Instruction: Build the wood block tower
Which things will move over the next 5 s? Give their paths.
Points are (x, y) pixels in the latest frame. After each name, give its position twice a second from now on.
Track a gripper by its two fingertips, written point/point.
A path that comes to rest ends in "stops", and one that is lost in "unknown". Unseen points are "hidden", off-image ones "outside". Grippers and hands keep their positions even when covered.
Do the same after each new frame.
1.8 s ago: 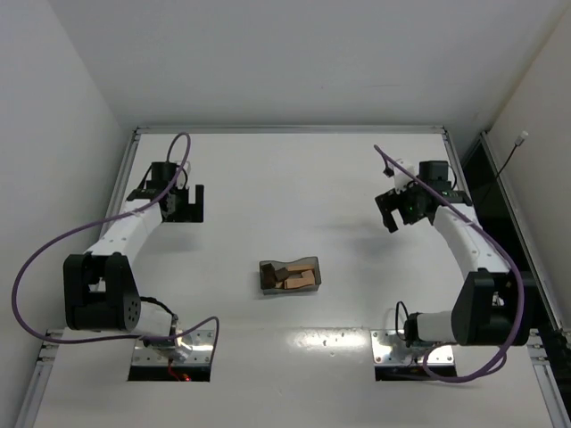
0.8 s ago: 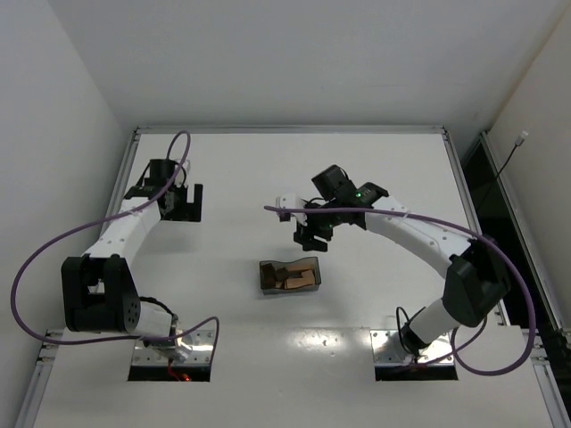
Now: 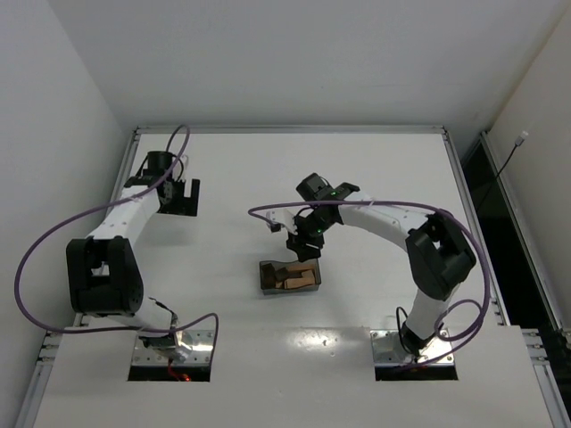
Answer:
smoky transparent plastic bin: (290, 276) (290, 276) (290, 251) (294, 213) (293, 192) (286, 198) (289, 214) (283, 215) (285, 214) (287, 211) (280, 203)
dark brown square block: (282, 274) (282, 274) (284, 251) hidden hidden (270, 198) (240, 230) (237, 235) stops
dark brown arch block: (269, 276) (269, 276) (272, 250) hidden hidden (279, 196) (276, 210) (267, 212) (272, 211) (273, 211) (260, 211)
thick rectangular wood block: (294, 283) (294, 283) (298, 259) (293, 215) (287, 192) (281, 199) (286, 215) (280, 217) (283, 214) (283, 212) (272, 212)
flat wood plank: (300, 268) (300, 268) (300, 245) hidden hidden hidden hidden (279, 229) (280, 231) (280, 232) hidden
flat wood plank: (303, 281) (303, 281) (305, 257) hidden hidden hidden hidden hidden hidden hidden hidden
small light wood cube: (279, 284) (279, 284) (281, 260) hidden hidden hidden hidden hidden hidden hidden hidden
small light wood cube: (308, 275) (308, 275) (310, 253) hidden hidden (289, 203) (292, 217) hidden hidden hidden hidden
robot's left gripper: (162, 211)/(192, 214) (159, 207)/(189, 209) (154, 202)/(184, 201) (141, 203)/(172, 199) (139, 205)/(169, 200) (140, 206)/(171, 202) (142, 207)/(173, 202) (144, 204)/(175, 200) (150, 207)/(180, 203) stops
robot's right gripper: (298, 260)/(297, 249) (302, 263)/(301, 257) (306, 239)/(306, 239) (311, 197)/(311, 197) (308, 185)/(308, 185) (299, 202)/(299, 202) (303, 218)/(303, 218) (295, 220)/(295, 220) (301, 213)/(301, 213) (290, 213)/(290, 213) (286, 201)/(286, 201)

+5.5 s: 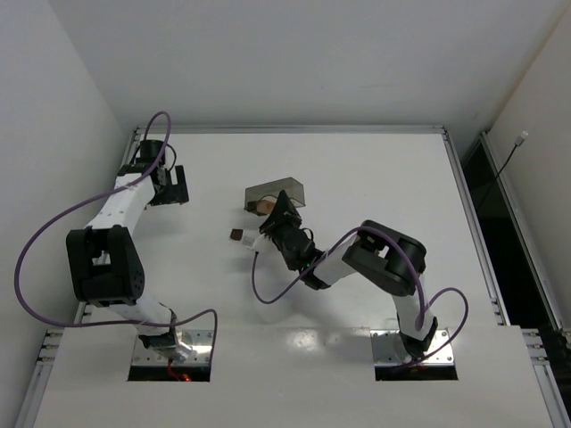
smoky transparent plastic bin: (275, 195) (277, 191) (320, 138) (350, 168) (389, 179) (411, 180) stops
dark brown arch block: (252, 207) (248, 253) (245, 259) stops
thick rectangular wood block: (265, 207) (270, 262) (272, 272) stops
flat wood plank: hidden (300, 279) (308, 290) stops
robot's left gripper: (149, 207)/(180, 202) (149, 206)/(180, 201) (151, 205)/(182, 201) (159, 201)/(189, 198) (160, 200)/(190, 196) (160, 199)/(190, 196) (163, 201)/(192, 200) (182, 199)/(211, 204) (171, 205)/(202, 211) stops
robot's right gripper: (281, 193)/(281, 193) (285, 191)/(285, 191) (330, 112)/(330, 112) (378, 176)/(378, 176) (402, 178)/(402, 178) (423, 191)/(425, 191) (416, 181)/(436, 178) (332, 221)/(340, 203) (292, 238)/(297, 227) (281, 235)/(282, 233) (285, 241)/(289, 236)

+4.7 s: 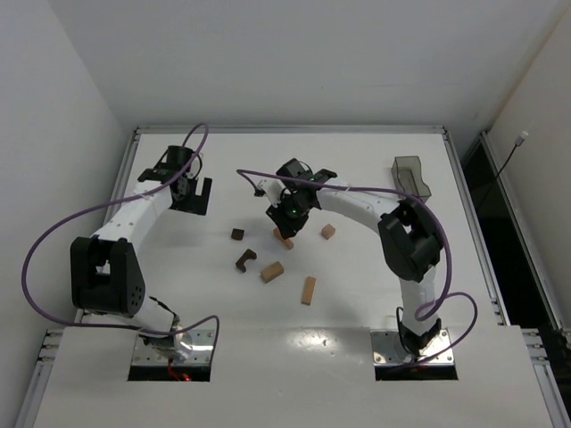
flat wood plank: (283, 238) (283, 238) (281, 239) (290, 196) (291, 222) (283, 235) (284, 214) (270, 227) (274, 221) stops
small light wood cube: hidden hidden hidden (287, 226) (284, 238) (281, 258) (279, 267) stops
robot's right gripper: (283, 238)/(286, 234) (286, 244)/(291, 239) (286, 245)/(287, 244) (292, 200)/(293, 198) (302, 218)/(302, 216) (292, 260)/(292, 258) (286, 223)/(287, 223) (271, 234)/(272, 235) (267, 220)/(278, 228) (316, 206)/(333, 206) (333, 288)/(333, 264)

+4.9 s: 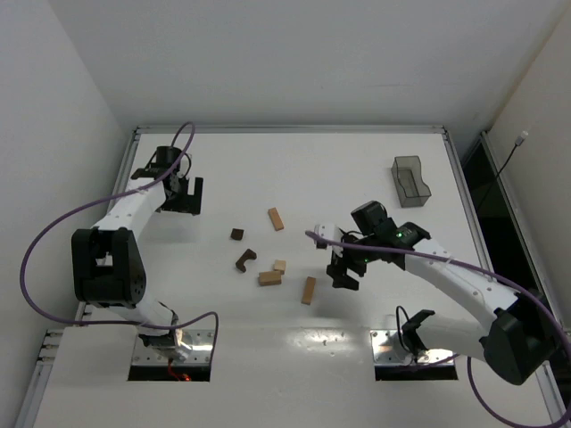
flat wood plank: (309, 291) (309, 291) (309, 291) (309, 291) (309, 291) (312, 291) (291, 232) (303, 212) (300, 212) (292, 212) (289, 214)
robot's left gripper: (163, 211)/(194, 213) (164, 209)/(195, 211) (164, 214)/(194, 216) (162, 214)/(192, 215) (156, 216)/(186, 216) (154, 216)/(185, 215) (154, 218)/(185, 215) (148, 208)/(179, 204) (146, 210)/(178, 206) (147, 210)/(178, 207) (152, 210)/(182, 208)
robot's right gripper: (331, 285)/(333, 262) (337, 298)/(317, 279) (325, 294)/(307, 284) (317, 288)/(300, 280) (323, 296)/(307, 289) (313, 295)/(308, 294) (293, 240)/(291, 235) (305, 212)/(309, 211) (294, 212)/(298, 211) (289, 215)/(293, 215) (281, 218)/(293, 217)

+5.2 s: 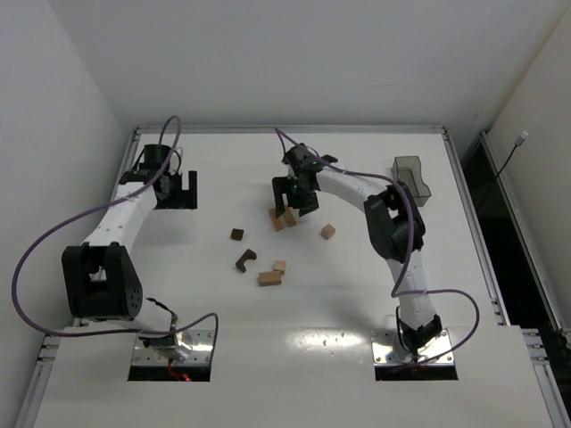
robot's left gripper: (163, 207)/(194, 207) (245, 201)/(250, 202) (268, 210)/(268, 210) (271, 219)/(271, 219) (268, 218)/(269, 219) (267, 216)/(271, 217) (265, 211)/(270, 212) (265, 211)/(273, 212) (266, 209)/(276, 211) (269, 209)/(270, 209) (264, 219)/(264, 219)
robot's right gripper: (278, 215)/(297, 214) (339, 149)/(363, 149) (383, 175)/(407, 179) (390, 176)/(414, 181) (387, 177)/(411, 183) (385, 180)/(408, 185) (384, 179)/(407, 184) (383, 178)/(406, 183) (383, 178)/(406, 183) (382, 177)/(405, 183) (376, 178)/(398, 183)

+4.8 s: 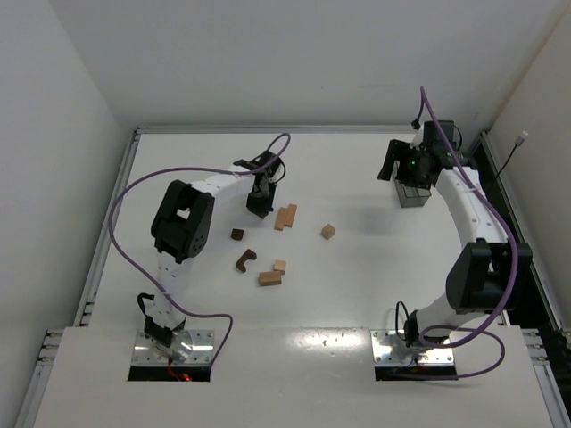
robot's left gripper: (264, 217)/(264, 217) (267, 221)/(269, 222) (269, 223)/(274, 224) (271, 224)/(278, 226) (269, 226)/(269, 226) (282, 250)/(282, 250) (290, 243)/(290, 243) (285, 242)/(285, 245) (282, 241)/(283, 246) (282, 240)/(284, 247) (283, 236)/(285, 245)
robot's right gripper: (379, 177)/(401, 182) (375, 178)/(397, 183) (375, 179)/(397, 184) (375, 179)/(397, 184) (375, 179)/(397, 184) (366, 181)/(385, 183) (362, 183)/(380, 182) (367, 182)/(386, 182) stops

